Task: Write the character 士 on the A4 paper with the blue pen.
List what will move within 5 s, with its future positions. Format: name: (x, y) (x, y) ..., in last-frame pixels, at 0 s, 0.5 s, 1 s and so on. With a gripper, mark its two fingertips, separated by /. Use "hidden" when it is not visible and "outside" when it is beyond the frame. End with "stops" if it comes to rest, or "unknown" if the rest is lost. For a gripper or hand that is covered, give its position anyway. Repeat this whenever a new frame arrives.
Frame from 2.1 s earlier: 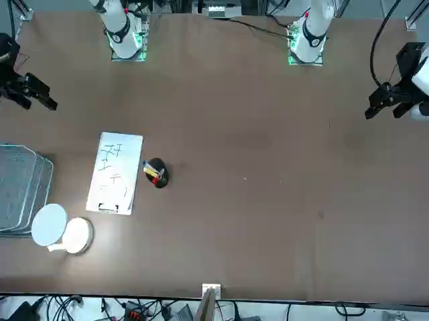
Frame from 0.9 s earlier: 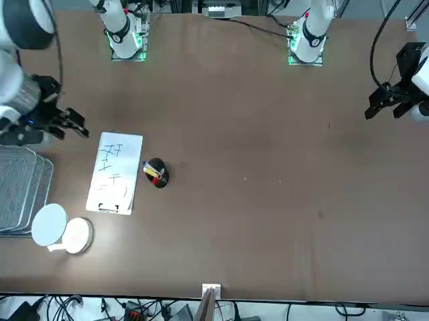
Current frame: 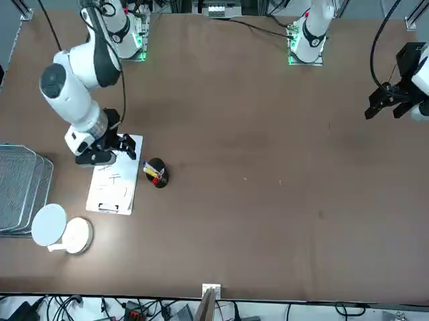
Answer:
left gripper: (135, 159)/(116, 160) (141, 163)/(124, 165) (145, 168)/(131, 169) (151, 167)/(138, 171) (154, 165)/(141, 170) stops

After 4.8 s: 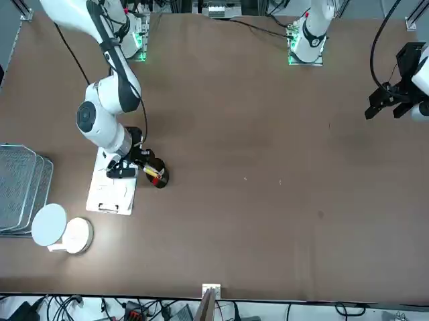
blue pen: (152, 169) (152, 169) (152, 169) (152, 169) (152, 169) (151, 169) (150, 169) (150, 170) (149, 170) (146, 168) (141, 164)
left gripper: (154, 162)/(143, 168) (153, 162)/(144, 167) (152, 163)/(144, 167) (150, 164)/(145, 167) (149, 164)/(145, 167) (149, 165)/(146, 167) (149, 165)/(146, 167) (149, 166)/(146, 168) (148, 165)/(145, 167) (145, 163)/(142, 165) (140, 158)/(136, 160)

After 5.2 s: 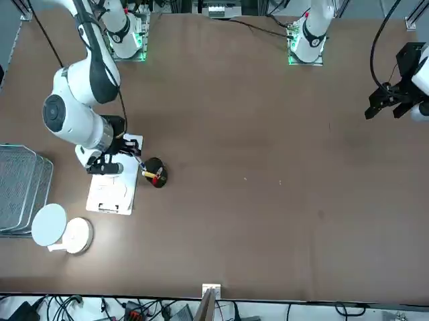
blue pen: (139, 161) (135, 154) (125, 152) (115, 151) (112, 149) (115, 144) (117, 140) stops
left gripper: (137, 154)/(133, 156) (133, 149)/(129, 151) (122, 146)/(118, 148) (112, 146)/(109, 148) (110, 144)/(107, 146) (114, 139)/(110, 141) (117, 135)/(114, 137) stops

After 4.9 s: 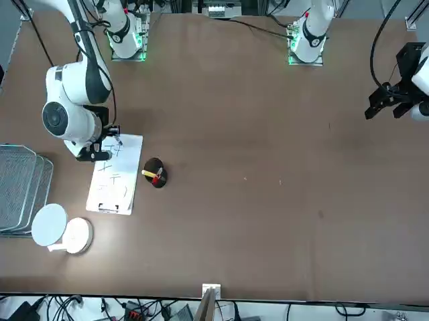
blue pen: (117, 138) (118, 138) (119, 138) (120, 139) (121, 139) (121, 140) (121, 141) (122, 141) (123, 142) (125, 142) (127, 143)
left gripper: (117, 134)/(114, 136) (118, 134)/(115, 136) (119, 135)/(115, 137) (120, 136)/(116, 138) (121, 136)/(117, 138) (121, 137)/(117, 139) (121, 138)/(118, 139) (122, 139)/(118, 140) (123, 139)/(120, 140) (125, 139)/(122, 140) (127, 140)/(123, 141)

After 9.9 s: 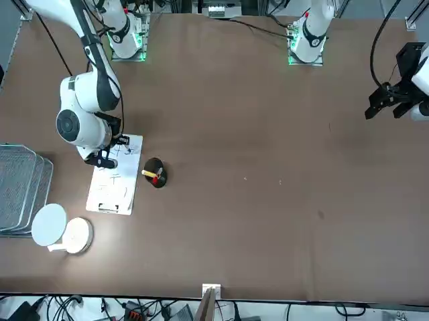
blue pen: (127, 146) (127, 146) (129, 146) (130, 146) (127, 145) (122, 144) (115, 144) (111, 146) (112, 149) (107, 147) (101, 145)
left gripper: (127, 144)/(123, 145) (128, 144)/(125, 145) (130, 143)/(127, 145) (130, 143)/(126, 144) (128, 141)/(125, 143) (122, 140)/(119, 142) (115, 138)/(111, 140) (109, 140)/(106, 143) (109, 142)/(107, 145) (105, 140)/(103, 143) (100, 138)/(97, 140)

